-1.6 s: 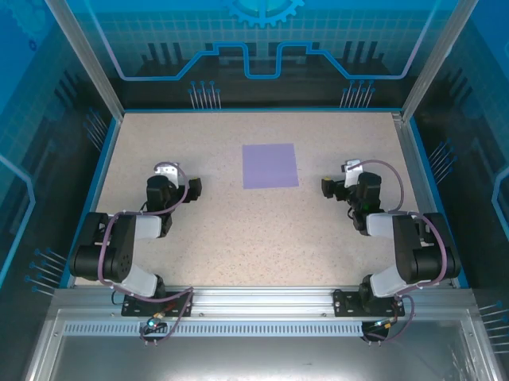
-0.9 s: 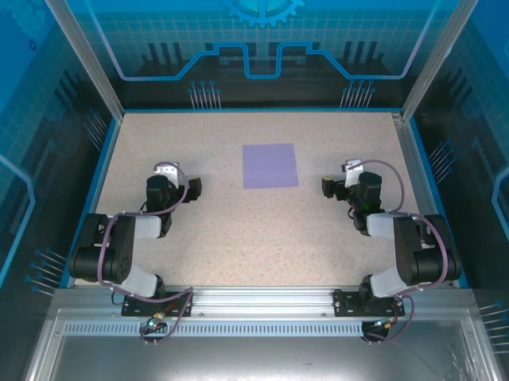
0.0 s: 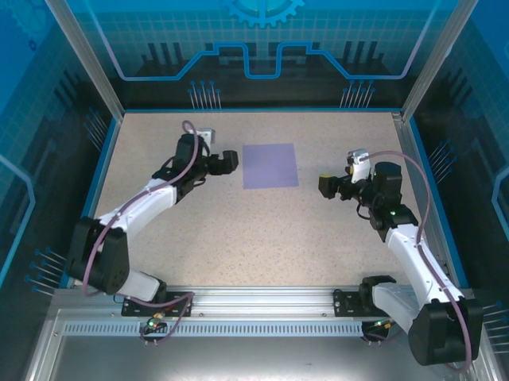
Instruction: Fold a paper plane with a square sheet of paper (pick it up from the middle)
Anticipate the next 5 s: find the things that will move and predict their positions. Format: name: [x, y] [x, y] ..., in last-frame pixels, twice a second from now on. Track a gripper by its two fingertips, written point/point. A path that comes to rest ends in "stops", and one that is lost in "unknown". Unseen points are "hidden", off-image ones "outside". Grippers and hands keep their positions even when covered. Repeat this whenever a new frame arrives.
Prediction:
purple sheet of paper: [270, 166] [270, 166] [270, 166] [269, 167] [268, 178] [267, 200] [267, 209] stops
robot's left gripper: [207, 156]/[233, 156] [241, 163]/[265, 165] [252, 174]/[276, 177] [250, 180]/[275, 186] [248, 192]/[272, 199] [250, 223]/[275, 230] [248, 225]/[276, 230] [217, 218]/[244, 218] [209, 216]/[233, 212] stops
robot's right gripper: [321, 176]/[345, 169] [300, 181]/[322, 172] [294, 181]/[317, 174] [299, 179]/[323, 174] [305, 183]/[329, 178] [306, 193]/[330, 189] [300, 209]/[324, 205] [272, 211]/[297, 204] [258, 210]/[283, 201] [255, 211]/[279, 203] [255, 212]/[280, 205]

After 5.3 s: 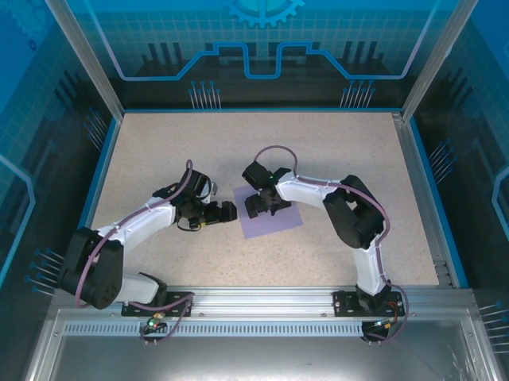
purple sheet of paper: [267, 208] [265, 206] [256, 202] [246, 198] [250, 202] [261, 211] [266, 214] stops
robot's left gripper: [209, 222]/[233, 217] [210, 223]/[234, 218] [211, 223]/[235, 218] [204, 217]/[228, 212] [204, 205]/[227, 198] [238, 211]/[258, 206] [248, 213]/[262, 210] [255, 226]/[260, 225] [255, 229]/[258, 229] stops
robot's right gripper: [255, 212]/[278, 205] [255, 210]/[275, 204] [258, 208]/[269, 205] [253, 205]/[258, 203] [249, 199]/[253, 199] [265, 211]/[268, 212] [269, 217]/[273, 219] [268, 218]/[273, 219] [268, 215]/[275, 216] [268, 200]/[279, 200] [271, 205]/[280, 204]

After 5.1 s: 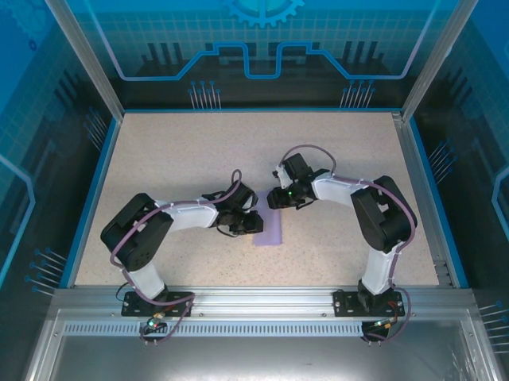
robot's left gripper: [257, 230]/[261, 230] [250, 218]/[256, 217] [238, 212]/[245, 211] [234, 213]/[241, 212] [237, 214]/[244, 213] [245, 219]/[252, 217] [256, 219]/[261, 218] stops
robot's right gripper: [271, 204]/[279, 203] [270, 207]/[279, 204] [269, 207]/[278, 204] [268, 207]/[277, 204] [268, 208]/[277, 204] [268, 207]/[277, 204] [268, 207]/[277, 204] [268, 207]/[277, 204] [272, 204]/[285, 201] [268, 212]/[272, 212] [272, 213]/[276, 213]

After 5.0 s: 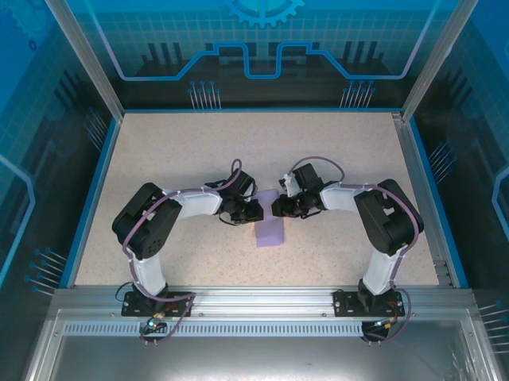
robot's right gripper: [272, 213]/[276, 213] [273, 212]/[277, 212] [272, 210]/[275, 210] [275, 202]/[279, 202] [278, 194]/[281, 195] [270, 202]/[273, 202] [272, 202]/[274, 202] [276, 196]/[279, 196] [269, 196]/[272, 196] [272, 194]/[274, 194] [281, 187]/[284, 188]

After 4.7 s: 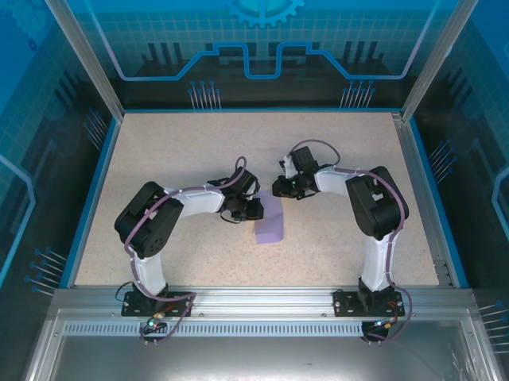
robot's right gripper: [274, 193]/[277, 193] [283, 187]/[286, 187] [276, 213]/[279, 213] [279, 219]/[281, 219] [278, 220]/[281, 220] [271, 226]/[274, 226] [276, 233]/[278, 232] [285, 242]/[287, 242] [271, 240]/[274, 240] [274, 245]/[276, 244] [282, 252]/[285, 252]

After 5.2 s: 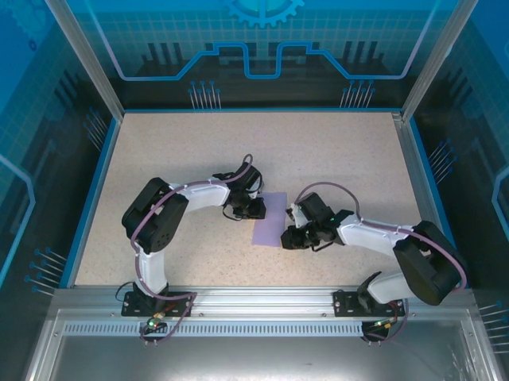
robot's left gripper: [258, 218]/[261, 218] [256, 217]/[261, 218] [250, 211]/[262, 212] [242, 234]/[257, 233] [240, 238]/[256, 235] [241, 233]/[257, 230] [243, 215]/[259, 211] [251, 211]/[265, 207] [258, 218]/[266, 217] stops
robot's right gripper: [282, 244]/[285, 244] [277, 230]/[279, 230] [275, 224]/[282, 224] [280, 226]/[284, 226] [278, 234]/[280, 234] [278, 239]/[281, 239] [279, 239]/[280, 239] [279, 217]/[285, 218] [279, 213]/[285, 214] [278, 209]/[286, 210] [274, 207]/[282, 208]

